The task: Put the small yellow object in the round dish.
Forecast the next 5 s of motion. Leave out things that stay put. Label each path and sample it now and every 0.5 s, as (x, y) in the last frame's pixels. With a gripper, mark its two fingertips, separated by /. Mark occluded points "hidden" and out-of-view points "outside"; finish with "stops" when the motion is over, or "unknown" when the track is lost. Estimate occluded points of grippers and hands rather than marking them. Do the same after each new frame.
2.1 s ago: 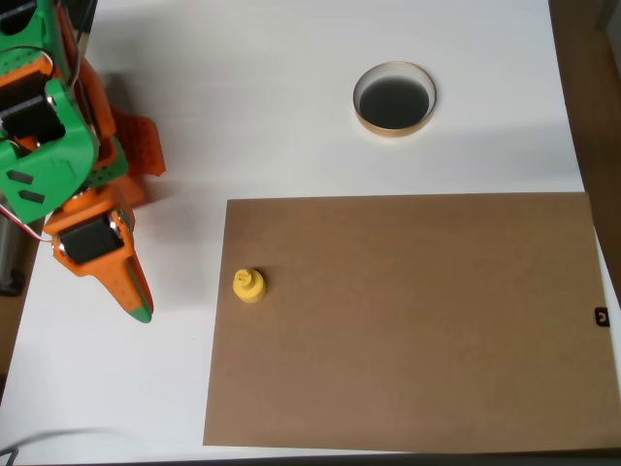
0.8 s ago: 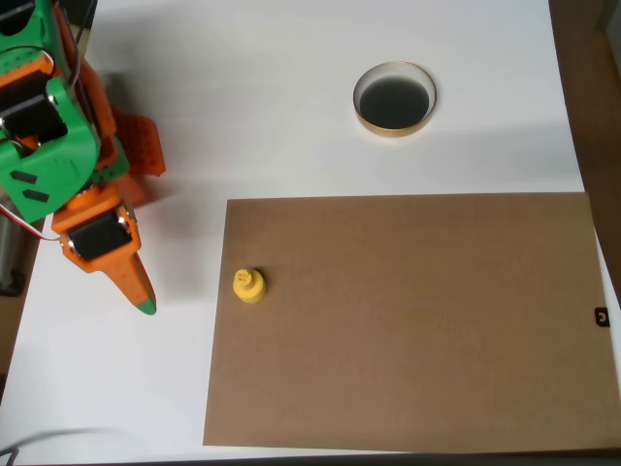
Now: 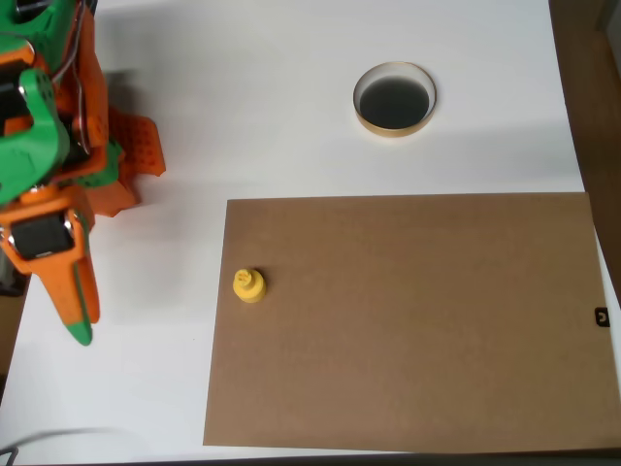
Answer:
gripper: (96, 330)/(90, 342) (78, 321)/(70, 342) (115, 311)/(125, 337) (171, 297)/(203, 326) (207, 282)/(250, 309) (221, 276)/(266, 304) (231, 270)/(275, 293) (230, 271)/(273, 294) (233, 283)/(273, 304) (238, 284)/(271, 302) (243, 284)/(259, 293)

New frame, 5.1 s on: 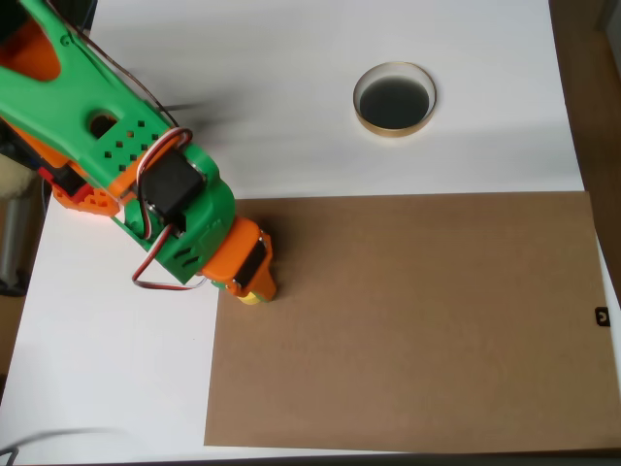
small yellow peg: (250, 287) (249, 285) (253, 269) (272, 233) (299, 188) (325, 143) (353, 112) (380, 88) (395, 82) (399, 84) (398, 88)
gripper: (243, 285)/(258, 293) (236, 278)/(251, 286) (245, 274)/(262, 281) (263, 228)/(283, 229) (273, 170)/(292, 165) (306, 148)/(325, 141) (336, 125)/(353, 117) (370, 93)/(386, 84) (387, 99)/(403, 90) (385, 96)/(405, 86) (382, 94)/(414, 77)

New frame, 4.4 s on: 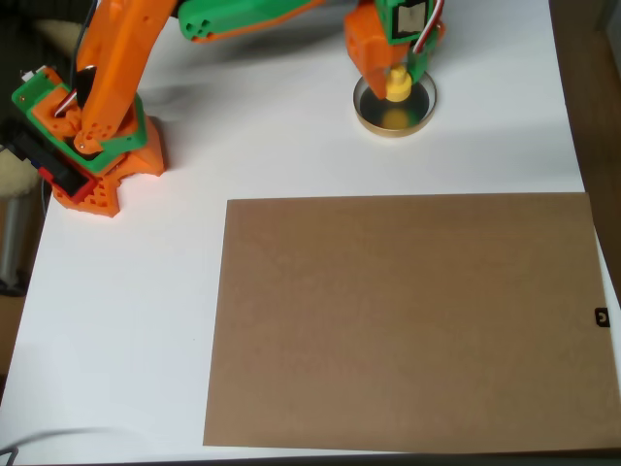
gripper: (386, 95)/(402, 87) (380, 96)/(412, 81) (364, 98)/(403, 73) (297, 156)/(344, 130) (223, 243)/(273, 233) (180, 306)/(216, 322) (176, 314)/(198, 342) (183, 307)/(198, 339) (183, 306)/(195, 339) (177, 313)/(181, 329) (172, 312)/(172, 312)

